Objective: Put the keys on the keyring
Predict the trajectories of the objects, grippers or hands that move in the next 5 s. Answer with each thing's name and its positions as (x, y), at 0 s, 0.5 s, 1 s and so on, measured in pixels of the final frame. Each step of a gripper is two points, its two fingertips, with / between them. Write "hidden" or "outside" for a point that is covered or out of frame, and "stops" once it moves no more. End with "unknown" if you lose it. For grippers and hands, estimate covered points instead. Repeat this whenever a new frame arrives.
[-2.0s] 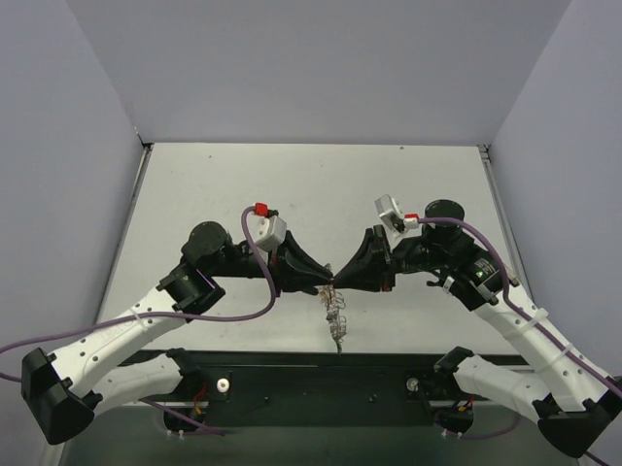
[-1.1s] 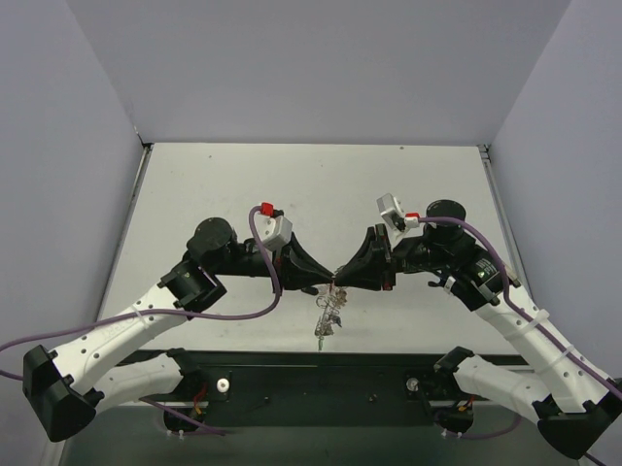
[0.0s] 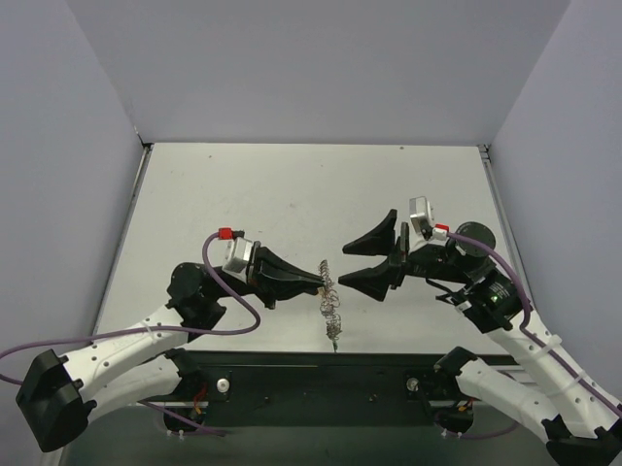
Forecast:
large metal keyring with small rings and keys: (329, 300) (327, 303) (327, 304) (326, 304) (325, 304) (328, 304) (332, 312) (335, 318) (327, 304) (325, 282) (329, 278)
robot's left gripper: (324, 280)/(324, 280) (322, 280)/(322, 280) (323, 280)/(323, 280) (323, 279)/(323, 279) (322, 277)/(322, 278) (293, 249)/(299, 284) (303, 250)/(310, 279) (304, 252)/(310, 279) (316, 257)/(319, 276) (311, 243)/(314, 260) (326, 223)/(328, 234)
robot's right gripper: (339, 278)/(342, 249) (334, 286)/(333, 261) (325, 281)/(324, 271) (326, 280)/(325, 273) (325, 280)/(325, 277) (329, 283)/(329, 279) (332, 297)/(331, 292) (336, 310)/(335, 306) (329, 269)/(329, 264) (331, 249)/(331, 245) (336, 253)/(337, 249)

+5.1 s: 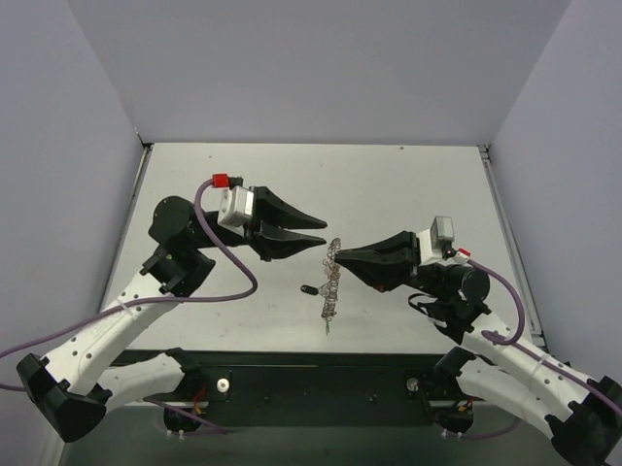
robot's left gripper: (326, 224)/(326, 238) (331, 240)/(329, 252) (327, 242)/(324, 257) (327, 244)/(325, 256) (334, 250)/(332, 261) (336, 254)/(336, 254) (338, 249)/(338, 249) (333, 260)/(333, 260) stops
robot's right gripper: (337, 256)/(337, 252) (338, 260)/(338, 256) (338, 260)/(338, 256) (338, 260)/(338, 256) (337, 260)/(337, 256) (337, 259)/(337, 255) (367, 272)/(378, 221) (335, 263)/(341, 241) (333, 267)/(334, 258) (331, 263)/(332, 259) (331, 266)/(331, 262)

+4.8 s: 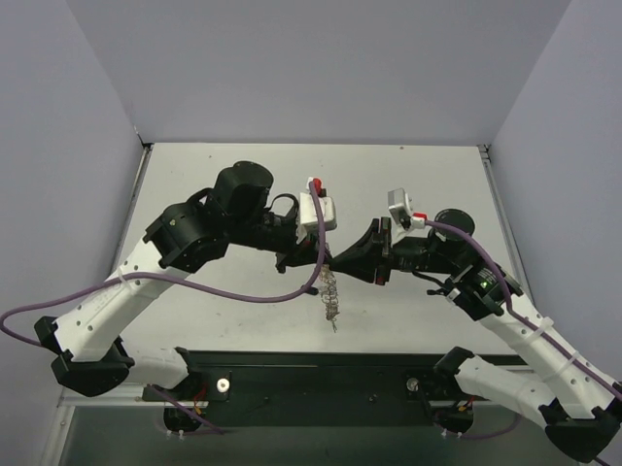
large metal keyring with small rings and keys: (328, 282) (326, 283) (329, 280) (335, 273) (339, 274) (341, 268) (339, 273) (335, 277) (339, 272) (338, 271) (331, 274)
robot's left gripper: (331, 261)/(331, 261) (331, 243)/(333, 262) (325, 221)/(326, 237) (332, 234)/(329, 248) (335, 236)/(333, 245) (342, 241)/(341, 248) (343, 245)/(343, 246) (336, 239)/(336, 255) (335, 236)/(335, 246) (339, 240)/(339, 247) (339, 245)/(339, 245)
robot's right gripper: (330, 264)/(330, 261) (331, 263)/(331, 260) (338, 261)/(338, 257) (343, 255)/(344, 251) (346, 248)/(346, 244) (346, 247)/(347, 243) (346, 246)/(347, 242) (342, 251)/(342, 247) stops

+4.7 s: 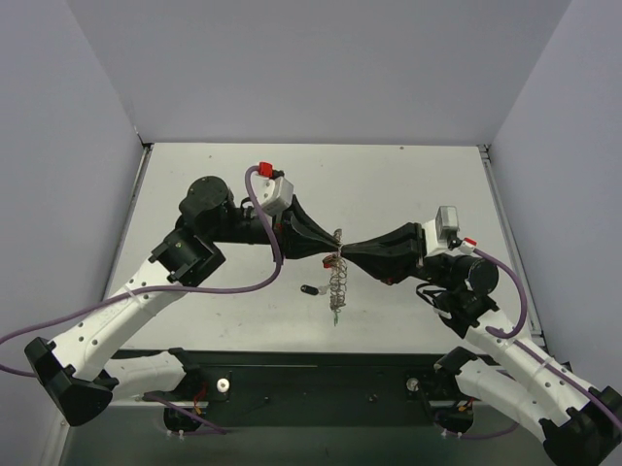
large metal keyring with small rings and keys: (337, 271) (328, 275) (319, 280) (320, 272) (307, 260) (282, 253) (256, 246) (250, 240) (253, 240) (255, 242) (246, 239)
robot's left gripper: (339, 244)/(339, 245) (339, 243)/(339, 243) (320, 257)/(320, 257) (319, 251)/(319, 251) (297, 220)/(297, 220) (229, 208)/(229, 208) (231, 214)/(231, 214) stops
robot's right gripper: (342, 251)/(343, 247) (343, 251)/(344, 242) (368, 274)/(382, 223) (355, 266)/(373, 221) (336, 248)/(362, 226) (316, 281)/(331, 268) (314, 300)/(324, 289) (312, 294)/(320, 285) (312, 294)/(318, 287) stops

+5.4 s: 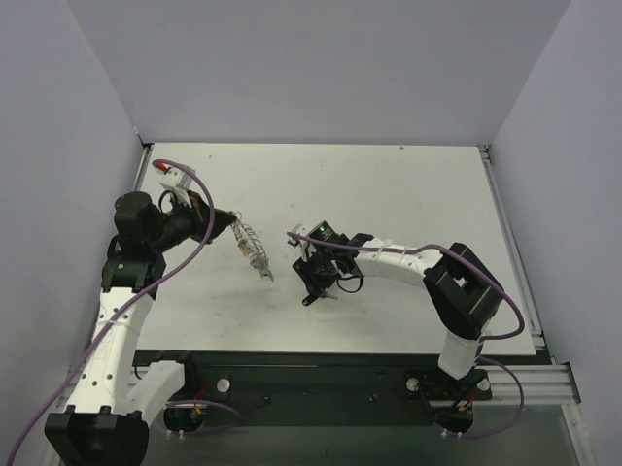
large metal keyring with small rings and keys: (251, 246) (249, 247) (247, 246) (250, 242) (253, 247) (253, 260) (262, 258) (265, 266) (277, 279) (280, 277) (311, 287)
silver key with black tag: (317, 297) (317, 297) (317, 297) (318, 292) (322, 280) (329, 296) (326, 283) (326, 286) (331, 292) (324, 275) (320, 268)
robot's left gripper: (234, 216)/(234, 216) (234, 216)/(234, 216) (234, 217)/(234, 217) (233, 218)/(233, 218) (237, 222)/(237, 222) (242, 229)/(242, 229) (259, 238)/(259, 238) (265, 246)/(265, 246) (269, 250)/(269, 250) (283, 254)/(283, 254) (303, 261)/(303, 261)
robot's right gripper: (310, 292)/(317, 283) (311, 295)/(318, 287) (316, 295)/(318, 293) (318, 288)/(320, 287) (319, 269)/(321, 267) (326, 288)/(328, 287) (327, 272)/(329, 271) (323, 271)/(324, 268) (330, 281)/(330, 277) (326, 267)/(326, 264) (320, 255)/(320, 253)

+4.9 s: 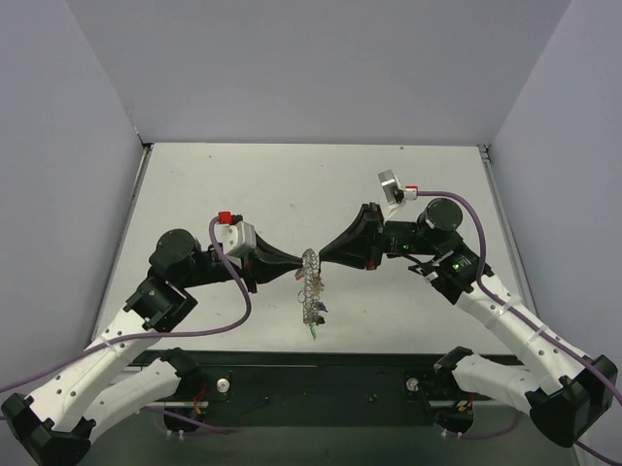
large metal keyring with small rings and keys: (311, 287) (310, 282) (311, 277) (323, 276) stops
robot's left gripper: (303, 261)/(303, 261) (307, 260)/(307, 260) (312, 251)/(312, 251) (314, 250)/(314, 250) (315, 252)/(315, 252) (315, 253)/(315, 253) (316, 255)/(316, 255) stops

